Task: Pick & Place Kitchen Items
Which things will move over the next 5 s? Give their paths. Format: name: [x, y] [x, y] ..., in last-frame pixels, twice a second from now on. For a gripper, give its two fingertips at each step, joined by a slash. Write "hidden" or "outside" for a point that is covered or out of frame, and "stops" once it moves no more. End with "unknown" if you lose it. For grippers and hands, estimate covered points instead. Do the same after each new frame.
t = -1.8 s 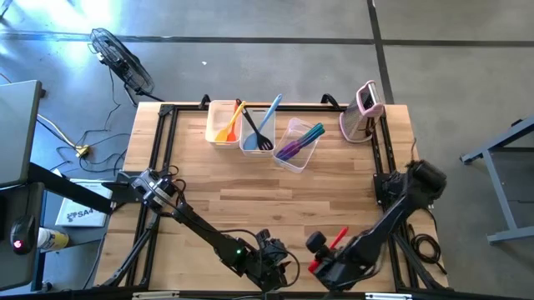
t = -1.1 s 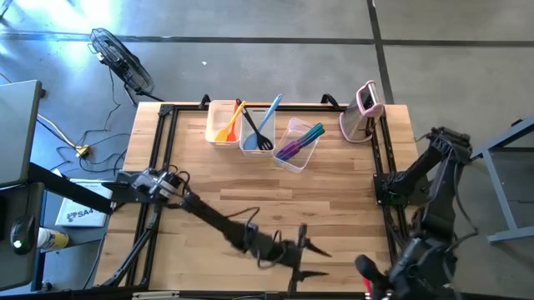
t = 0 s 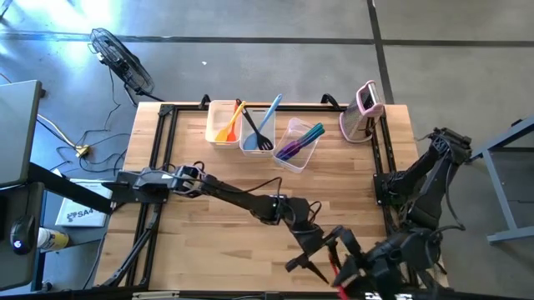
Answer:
red spatula: [338, 280] [323, 274] [318, 273] [324, 261] [314, 208] [262, 125] [247, 106] hidden hidden hidden [221, 127]
robot's left gripper: [342, 276]/[328, 286] [331, 283]/[323, 288] [320, 284]/[320, 284] [325, 276]/[325, 276] [318, 214]/[318, 214] [234, 119]/[234, 119] [208, 91]/[208, 91] [191, 103]/[191, 103] [203, 114]/[203, 114] [206, 122]/[205, 122] [210, 124]/[210, 125]
robot's right gripper: [338, 295]/[334, 289] [322, 284]/[319, 277] [320, 286]/[316, 273] [349, 297]/[341, 261] [362, 281]/[362, 249] [338, 262]/[342, 234] [320, 252]/[323, 227] [309, 245]/[313, 221] [302, 244]/[305, 221] [304, 250]/[307, 227] [302, 254]/[305, 230]

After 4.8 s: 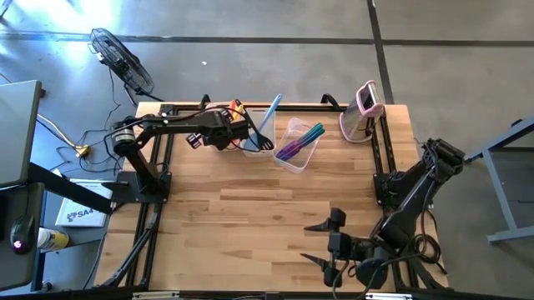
robot's left gripper: [207, 123]/[206, 123] [216, 127]/[216, 127] [219, 123]/[213, 129] [226, 97]/[219, 105] [224, 122]/[224, 122] [218, 132]/[218, 132] [209, 155]/[209, 155] [213, 168]/[213, 168] [214, 168]/[214, 168] [215, 162]/[215, 162] [215, 169]/[215, 169]
robot's right gripper: [302, 254]/[305, 230] [302, 254]/[305, 230] [302, 255]/[305, 231] [301, 248]/[305, 225] [313, 228]/[313, 222] [349, 176]/[349, 176] [355, 186]/[355, 186] [341, 185]/[341, 185] [337, 178]/[337, 178] stops

